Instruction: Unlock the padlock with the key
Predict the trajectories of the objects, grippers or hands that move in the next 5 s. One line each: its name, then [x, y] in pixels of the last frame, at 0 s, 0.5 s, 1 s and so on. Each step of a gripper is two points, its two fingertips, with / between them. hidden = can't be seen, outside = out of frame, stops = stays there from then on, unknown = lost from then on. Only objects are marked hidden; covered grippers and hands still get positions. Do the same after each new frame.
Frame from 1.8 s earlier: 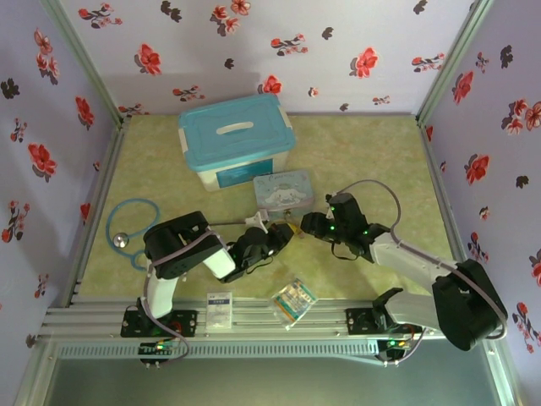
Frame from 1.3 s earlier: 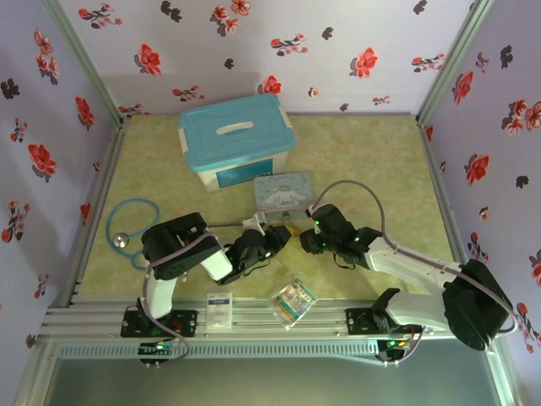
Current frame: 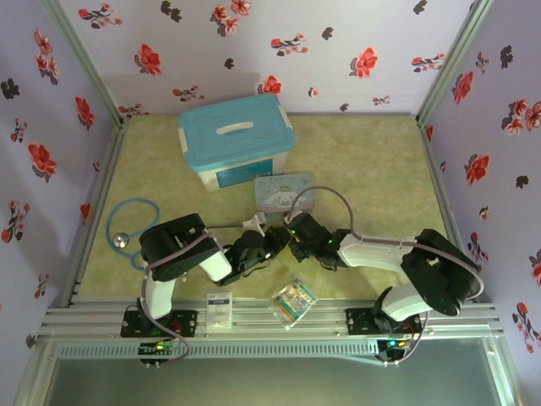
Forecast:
brass padlock: [289, 228] [289, 228] [281, 229] [273, 232] hidden hidden hidden hidden hidden hidden [268, 233]
small metal key: hidden hidden [287, 243] [277, 246] hidden hidden hidden hidden hidden [269, 247] [269, 247]
small cartoon tin box: [284, 197] [283, 198] [280, 198] [274, 200] stops
robot's left gripper: [292, 233]/[293, 232] [290, 236]/[290, 235] [281, 234]/[281, 234] [269, 235]/[271, 235] [259, 234]/[261, 234] [259, 236]/[265, 237] [261, 239]/[265, 240] [265, 239]/[270, 242] [271, 242]/[279, 246] [249, 211]/[269, 214] [239, 198]/[259, 199]
robot's right gripper: [296, 241]/[298, 240] [291, 246]/[295, 244] [296, 228]/[310, 225] [303, 208]/[318, 207] [304, 212]/[318, 211] [305, 214]/[318, 214] [305, 218]/[318, 217] [308, 221]/[321, 221] [311, 221]/[324, 222] [293, 229]/[311, 229] [272, 228]/[289, 229]

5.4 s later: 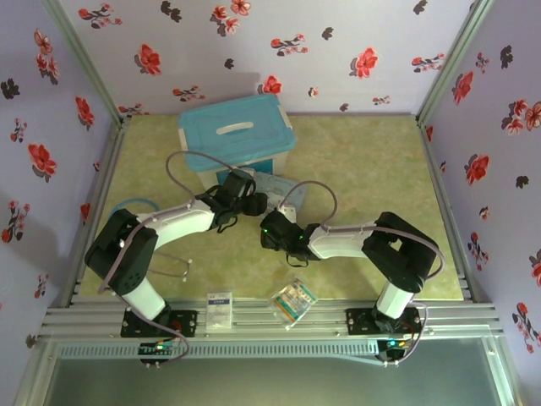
brass padlock: hidden hidden hidden hidden [288, 232] [289, 232] [288, 230] [290, 227] [292, 224] [299, 219] [310, 211]
small cartoon tin box: [276, 200] [279, 200] [282, 200] [286, 200] [289, 200] [291, 199] [293, 196] [293, 194] [293, 193] stops
robot's left gripper: [244, 198]/[262, 200] [249, 200]/[264, 202] [252, 206]/[267, 208] [259, 195]/[275, 196] [261, 197]/[272, 198] [263, 199]/[271, 199] [263, 199]/[271, 199] [265, 200]/[273, 200] [262, 197]/[279, 197] [266, 194]/[278, 194] [264, 192]/[277, 193]
robot's right gripper: [268, 235]/[283, 235] [271, 237]/[282, 237] [280, 238]/[288, 239] [282, 238]/[289, 239] [287, 236]/[290, 237] [291, 235]/[294, 236] [288, 227]/[289, 229] [293, 223]/[294, 225] [292, 220]/[293, 221] [298, 216]/[299, 218] [308, 205]/[309, 207]

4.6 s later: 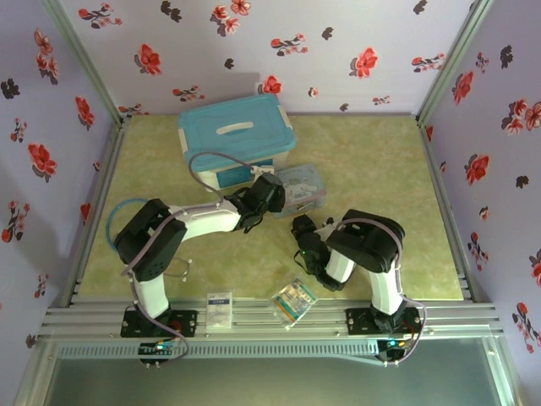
brass padlock: [301, 218] [313, 210] [326, 197] [321, 226] [336, 230] [340, 231] stops
small metal key: hidden hidden hidden [314, 233] [330, 237] [335, 236] [338, 236] [341, 238] stops
robot's left gripper: [265, 193]/[278, 194] [264, 192]/[277, 193] [257, 192]/[271, 192] [251, 194]/[266, 195] [245, 194]/[261, 196] [244, 194]/[260, 196] [243, 192]/[259, 194] [239, 197]/[255, 198] [220, 185]/[247, 186] [138, 207]/[171, 202] [134, 202]/[164, 196]
robot's right gripper: [301, 214]/[302, 216] [311, 204]/[312, 206] [321, 192]/[322, 194] [315, 223]/[316, 225] [329, 231]/[331, 232] [333, 229]/[342, 233] [335, 225]/[345, 226] [335, 231]/[340, 230] [328, 217]/[348, 217] [377, 198]/[408, 207] [374, 193]/[404, 202]

